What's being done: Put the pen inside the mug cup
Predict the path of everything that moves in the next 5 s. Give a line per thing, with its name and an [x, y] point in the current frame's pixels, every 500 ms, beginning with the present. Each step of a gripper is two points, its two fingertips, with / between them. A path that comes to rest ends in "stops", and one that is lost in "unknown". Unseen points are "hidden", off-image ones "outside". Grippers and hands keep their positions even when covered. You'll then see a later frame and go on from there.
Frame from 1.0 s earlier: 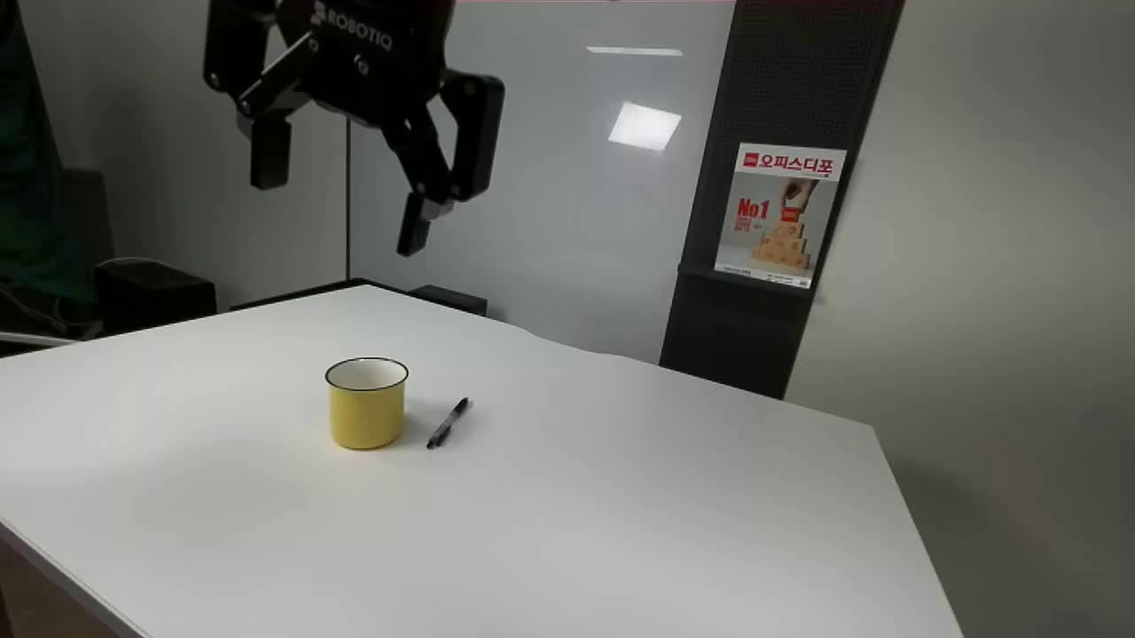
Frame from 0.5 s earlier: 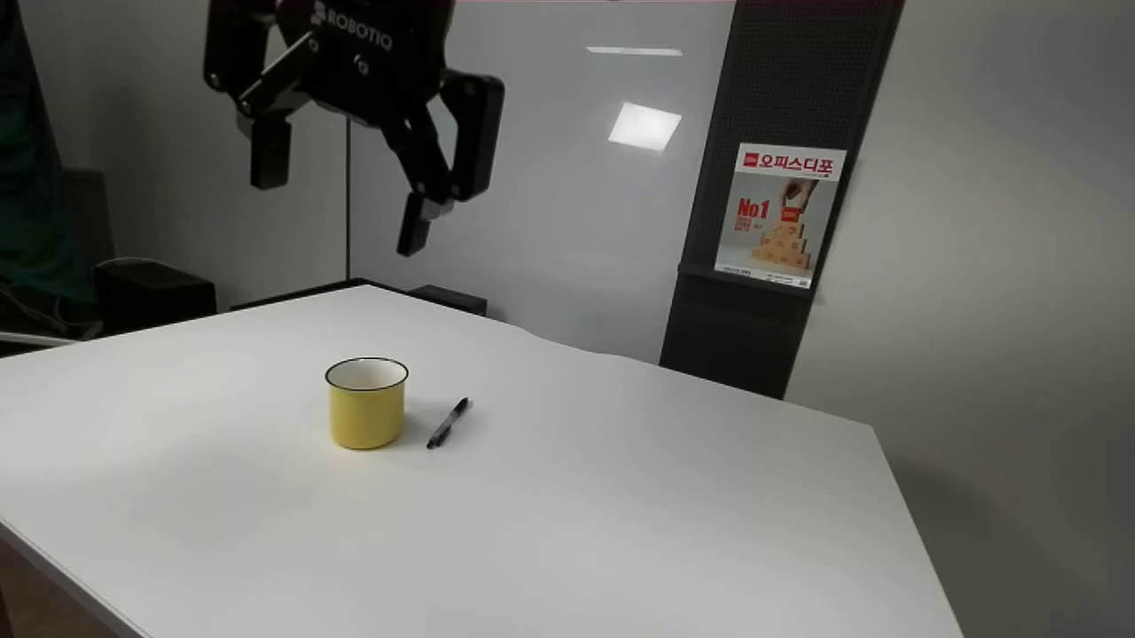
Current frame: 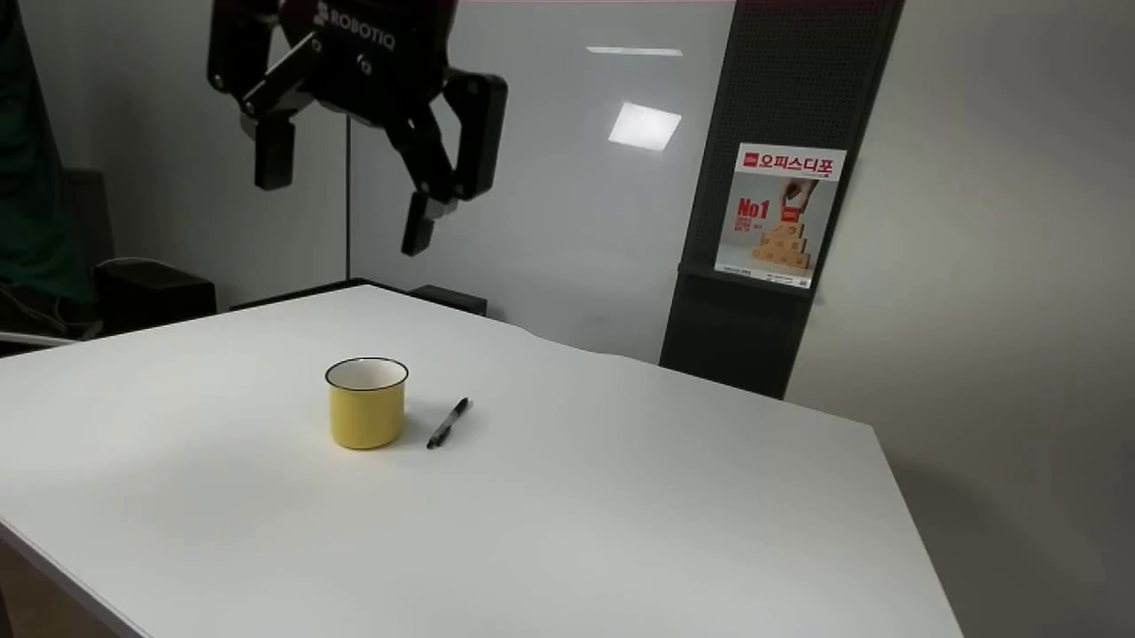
gripper: [418, 245]/[288, 188] [594, 261]/[478, 250] [613, 318]/[522, 324] [549, 339]/[476, 334] [561, 343]/[488, 337] [508, 382]/[445, 371] [508, 391]/[449, 381] [515, 400]/[458, 390] [503, 405]/[447, 394] [499, 413]/[443, 402] [483, 421]/[445, 413]

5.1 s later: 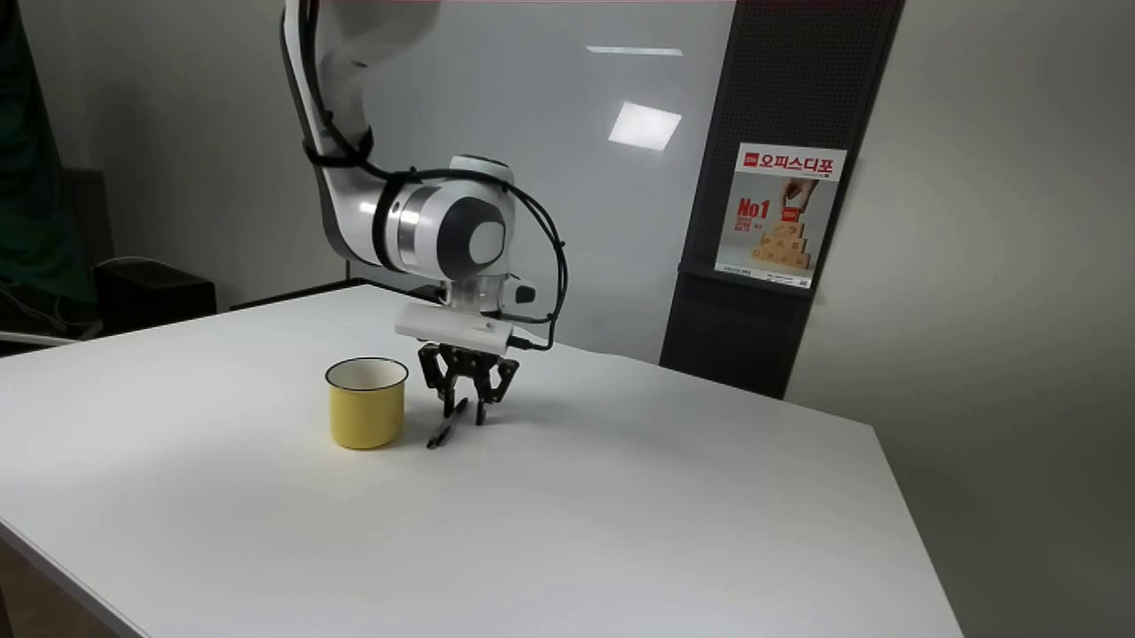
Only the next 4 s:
black and grey pen: [449, 424] [458, 427] [463, 398] [435, 334] [363, 293] [326, 316] [330, 339] [342, 351] [355, 362]
gripper: [479, 422]/[449, 415] [470, 418]/[462, 417] [480, 399]/[472, 397] [459, 331]/[449, 330] [374, 302]/[363, 301] [340, 330]/[329, 328] [345, 362]/[335, 359] [356, 373]/[346, 370] [370, 379]/[361, 377]

